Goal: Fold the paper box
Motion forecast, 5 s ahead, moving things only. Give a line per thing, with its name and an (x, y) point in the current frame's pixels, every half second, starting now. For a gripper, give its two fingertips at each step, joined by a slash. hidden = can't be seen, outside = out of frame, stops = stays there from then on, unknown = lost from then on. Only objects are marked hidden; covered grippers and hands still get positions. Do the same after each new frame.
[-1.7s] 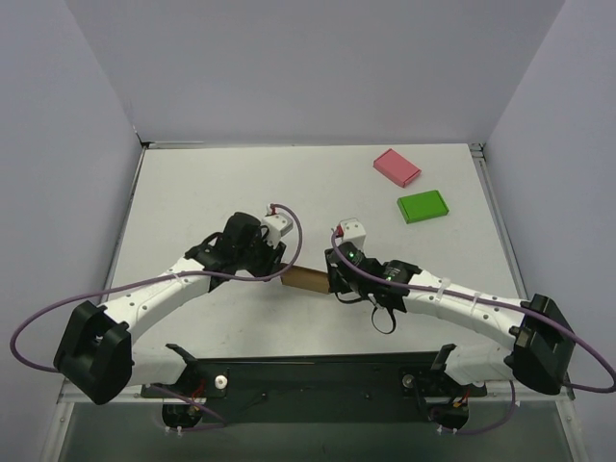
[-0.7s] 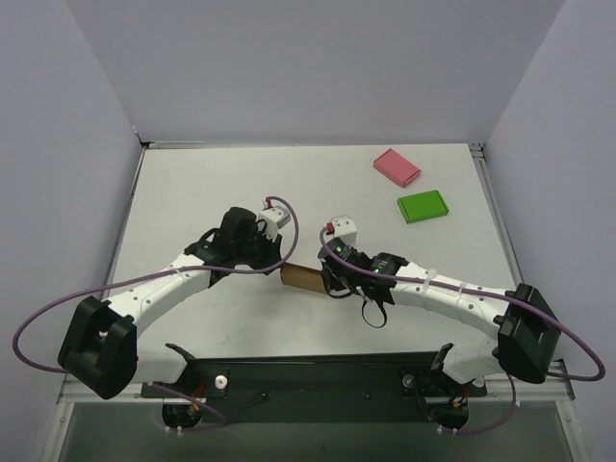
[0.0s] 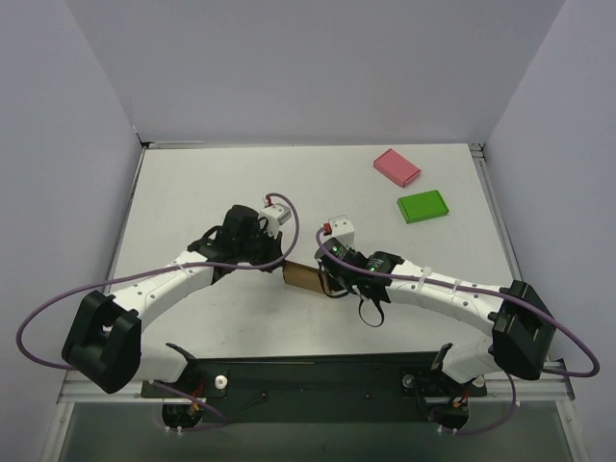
robot's left gripper: (285, 262)/(285, 262) (286, 261)/(287, 261) (288, 261)/(288, 261) (290, 259)/(291, 259) (290, 261)/(290, 261) (289, 262)/(290, 262) (288, 267)/(289, 267) (289, 268)/(290, 269) (289, 268)/(290, 268) (278, 252)/(293, 261) (272, 263)/(289, 270)

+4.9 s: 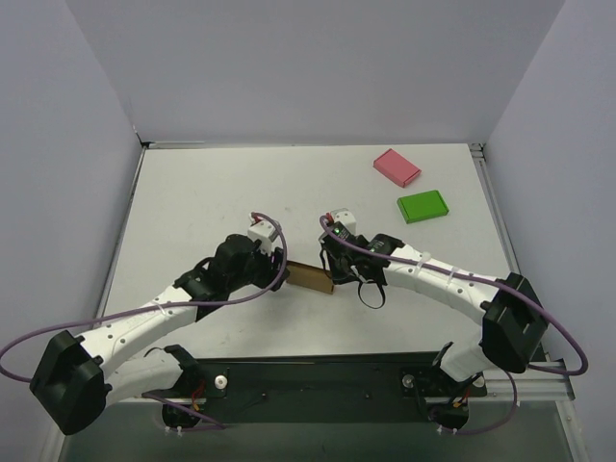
robot's left gripper: (272, 264)/(289, 272) (275, 260)/(289, 266) (275, 263)/(289, 268) (279, 265)/(287, 268) (283, 266)/(284, 267) (286, 265)/(286, 266) (287, 264)/(288, 264) (287, 264)/(288, 264) (287, 267)/(287, 267) (289, 272)/(290, 273) (289, 272)/(289, 273)

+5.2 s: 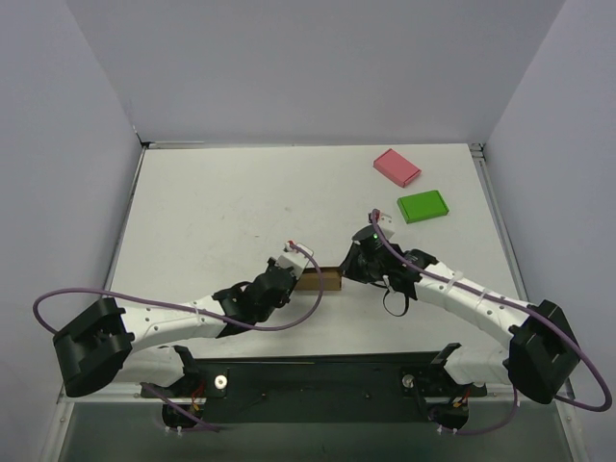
robot's left gripper: (290, 273)/(290, 273) (292, 272)/(292, 272) (301, 273)/(301, 273) (301, 273)/(301, 273) (300, 272)/(301, 273) (300, 272)/(300, 272) (299, 272)/(300, 272) (292, 267)/(306, 276) (280, 258)/(301, 268) (294, 259)/(313, 262) (298, 262)/(314, 263)
robot's right gripper: (338, 269)/(338, 269) (340, 268)/(340, 268) (346, 273)/(353, 273) (351, 271)/(355, 271) (353, 271)/(353, 271) (352, 274)/(352, 274) (351, 279)/(361, 278) (348, 272)/(369, 273) (343, 270)/(365, 275) (341, 270)/(361, 276) (340, 269)/(358, 275)

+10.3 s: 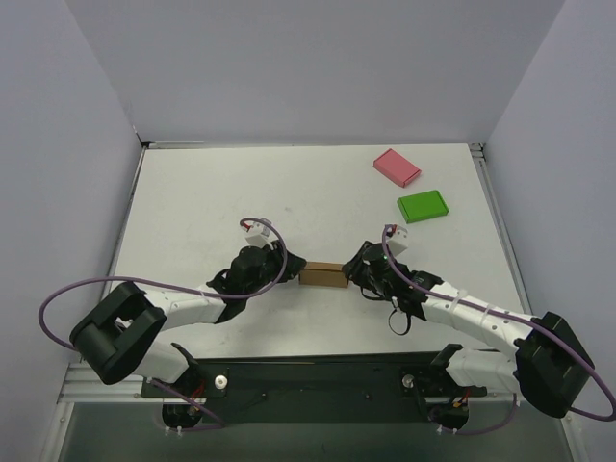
brown paper box: (324, 274) (325, 274) (327, 275) (329, 277) (330, 279) (330, 279) (331, 280) stops
robot's left gripper: (298, 263)/(305, 262) (299, 260)/(305, 260) (302, 261)/(307, 261) (304, 261)/(308, 261) (306, 261)/(309, 260) (307, 260)/(310, 260) (309, 260)/(311, 260) stops
robot's right gripper: (346, 267)/(350, 269) (348, 265)/(350, 266) (352, 272)/(359, 275) (356, 270)/(363, 274) (356, 276)/(361, 278) (356, 275)/(360, 277) (357, 282)/(360, 284) (359, 283)/(361, 284) (353, 284)/(356, 285) stops

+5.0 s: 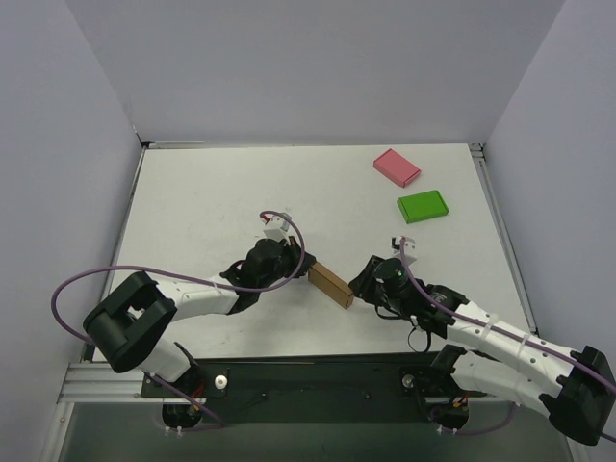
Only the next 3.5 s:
brown paper box: (331, 285) (331, 285) (331, 285) (332, 286) (330, 288) (328, 290) (325, 300) (321, 310)
robot's left gripper: (313, 259)/(314, 259) (314, 259)/(314, 259) (313, 259)/(314, 259) (314, 259)/(314, 259) (315, 260)/(316, 260) (304, 269)/(314, 271) (285, 257)/(303, 262) (244, 251)/(268, 251)
robot's right gripper: (351, 284)/(355, 285) (347, 287)/(349, 287) (345, 288)/(346, 288) (346, 291)/(346, 291) (347, 292)/(347, 293) (337, 298)/(345, 300) (333, 298)/(356, 293) (363, 271)/(391, 273)

